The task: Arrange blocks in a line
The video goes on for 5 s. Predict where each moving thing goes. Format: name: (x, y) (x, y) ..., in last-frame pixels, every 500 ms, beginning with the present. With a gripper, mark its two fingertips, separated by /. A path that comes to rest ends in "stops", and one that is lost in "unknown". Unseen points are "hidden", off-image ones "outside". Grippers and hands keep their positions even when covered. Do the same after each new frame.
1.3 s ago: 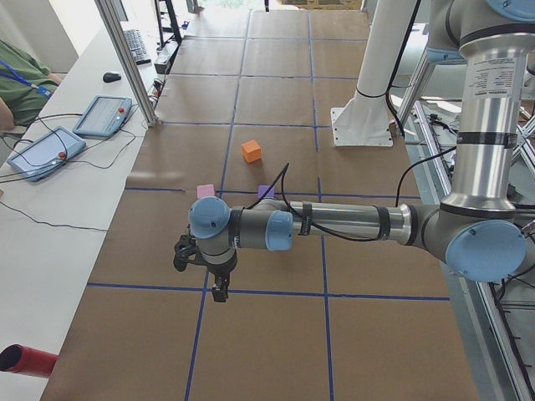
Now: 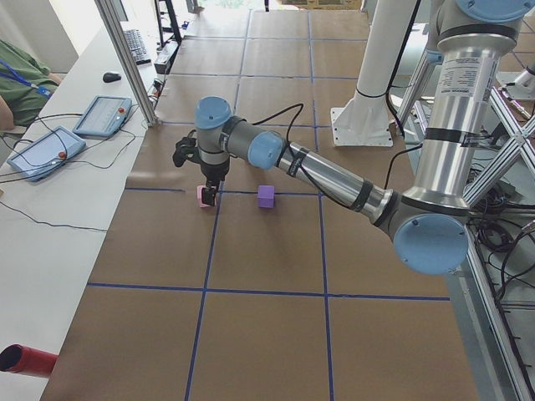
orange block: hidden hidden hidden (251, 151) (251, 151) (251, 151) (251, 151) (251, 151) (253, 143) (250, 140) (240, 152)
black robot gripper: (208, 204)/(211, 199) (222, 181)/(224, 175) (236, 157)/(237, 152) (250, 143)/(249, 137) (259, 149)/(258, 140) (257, 152)/(256, 143) (255, 154)/(254, 146) (253, 157)/(252, 149) (252, 149)/(253, 141) (248, 146)/(250, 138) (237, 157)/(240, 149)

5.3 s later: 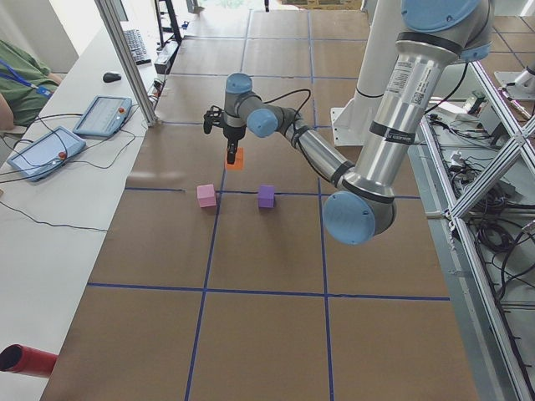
orange block: (234, 158) (233, 171) (232, 182) (233, 185) (235, 187) (237, 190) (239, 193) stops
black robot gripper: (231, 164)/(235, 155) (230, 177)/(234, 167) (229, 188)/(233, 179) (230, 190)/(234, 181) (231, 193)/(235, 184) (233, 196)/(237, 187) (235, 199)/(239, 190) (230, 193)/(234, 184) (224, 184)/(228, 176) (218, 175)/(222, 168) (197, 199)/(203, 191)

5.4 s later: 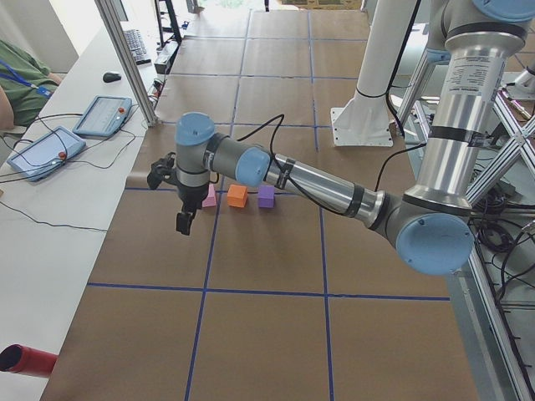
black robot gripper: (182, 233)/(188, 225) (201, 267)/(206, 258) (220, 301)/(224, 292) (224, 306)/(227, 297) stops

